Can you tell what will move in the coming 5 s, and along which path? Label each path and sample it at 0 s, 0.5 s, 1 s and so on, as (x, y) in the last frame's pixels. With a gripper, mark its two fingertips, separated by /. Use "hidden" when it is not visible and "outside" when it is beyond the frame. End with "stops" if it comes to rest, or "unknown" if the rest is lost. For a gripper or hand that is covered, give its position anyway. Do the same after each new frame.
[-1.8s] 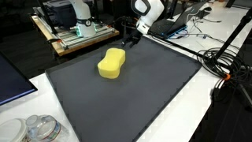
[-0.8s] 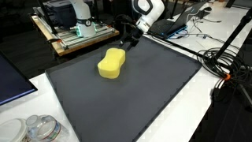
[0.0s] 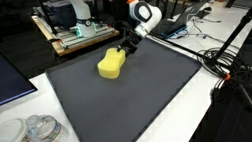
yellow sponge: (112, 63) (111, 64) (110, 64) (109, 64) (108, 57) (112, 46) (126, 37) (135, 30) (136, 24) (128, 13) (116, 5)
gripper: (118, 51)/(126, 56) (118, 53)/(125, 58) (117, 55)/(122, 59) (117, 56)/(119, 58) (114, 49)/(116, 50) (116, 29)/(118, 30) (130, 17)/(131, 17) (131, 17)/(132, 18) (133, 9)/(134, 9) outside outside

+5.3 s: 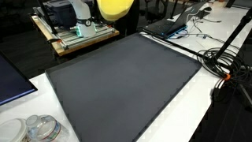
yellow sponge: (112, 0) (109, 11) (94, 39) (100, 54) (108, 57) (111, 59) (115, 61) stops
gripper: outside outside outside outside outside outside outside (147, 3)/(142, 1) (158, 10)/(151, 10) (164, 15)/(155, 16) (168, 21)/(158, 21)

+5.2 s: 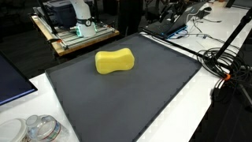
gripper: (172, 22)/(161, 22) (169, 22)/(158, 23) (154, 25)/(147, 27) (137, 33)/(133, 33) (139, 33)/(135, 33) (137, 35)/(134, 34) (126, 36)/(124, 36) (120, 37)/(119, 37) (106, 48)/(110, 45) (92, 48)/(101, 44) (87, 44)/(98, 38)

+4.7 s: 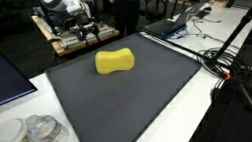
gripper: (90, 47)/(99, 41) (87, 44)/(98, 38) (84, 47)/(96, 41) (81, 54)/(95, 47) (73, 46)/(86, 37) (81, 45)/(98, 37) (88, 46)/(108, 41) (95, 48)/(116, 44) (100, 49)/(122, 44) (111, 50)/(129, 44) (122, 55)/(135, 46)

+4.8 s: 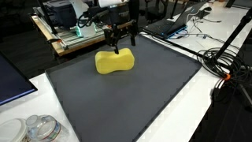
yellow sponge: (115, 61) (115, 61) (115, 61) (115, 61) (115, 61) (115, 61) (114, 60) (115, 60) (117, 52) (124, 31) (130, 10)
gripper: (117, 53)/(132, 46) (128, 55)/(137, 45) (129, 59)/(131, 48) (126, 58)/(123, 48) (124, 56)/(120, 47) (124, 56)/(119, 47) (124, 57)/(119, 48) (123, 57)/(121, 52) (124, 51)/(124, 50) (127, 26)/(127, 26) outside

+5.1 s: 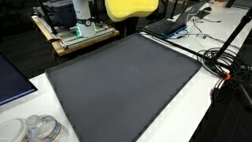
yellow sponge: (132, 5) (129, 0) (128, 0) (133, 8) (143, 38) (140, 41) stops
gripper: outside outside outside outside outside outside (140, 3)/(140, 0) (141, 4)/(141, 1) (147, 13)/(146, 7) (152, 27)/(150, 19) (150, 40)/(146, 31)

